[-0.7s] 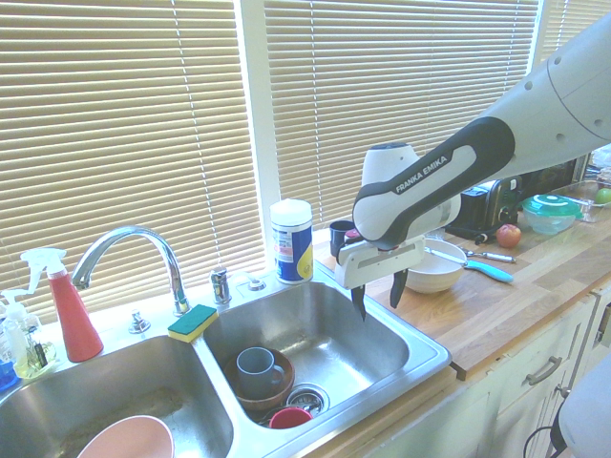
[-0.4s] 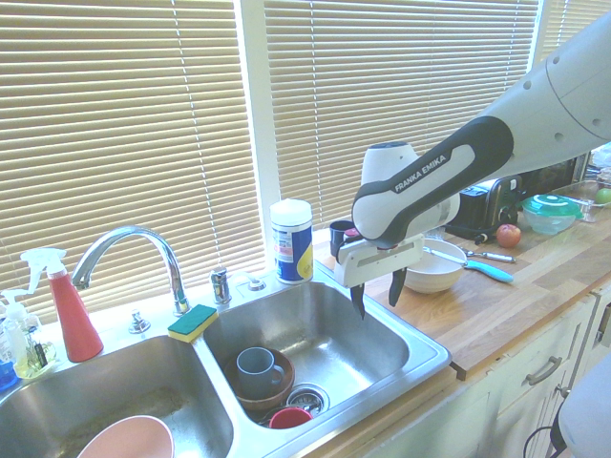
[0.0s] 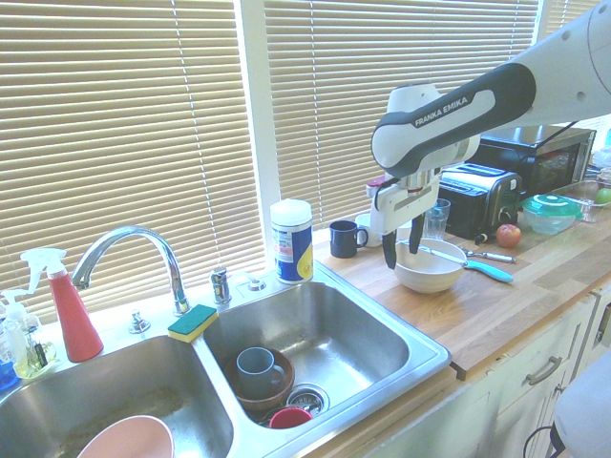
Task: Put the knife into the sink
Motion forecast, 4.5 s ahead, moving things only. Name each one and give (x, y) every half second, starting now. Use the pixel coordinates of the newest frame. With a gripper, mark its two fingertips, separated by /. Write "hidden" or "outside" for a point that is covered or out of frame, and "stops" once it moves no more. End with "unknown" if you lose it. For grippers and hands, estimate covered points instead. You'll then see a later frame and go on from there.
silver knife: (430, 251) (430, 251) (430, 251) (430, 251) (430, 251) (426, 248) (388, 245) (332, 285) (307, 346) (306, 366)
robot gripper: (391, 268)/(413, 253) (428, 262)/(443, 247) (436, 264)/(451, 249) (436, 266)/(449, 254) (441, 264)/(448, 256) (438, 259)/(444, 253) (397, 256)/(404, 251) (338, 299)/(346, 294) (312, 362)/(321, 358) (309, 382)/(317, 377)

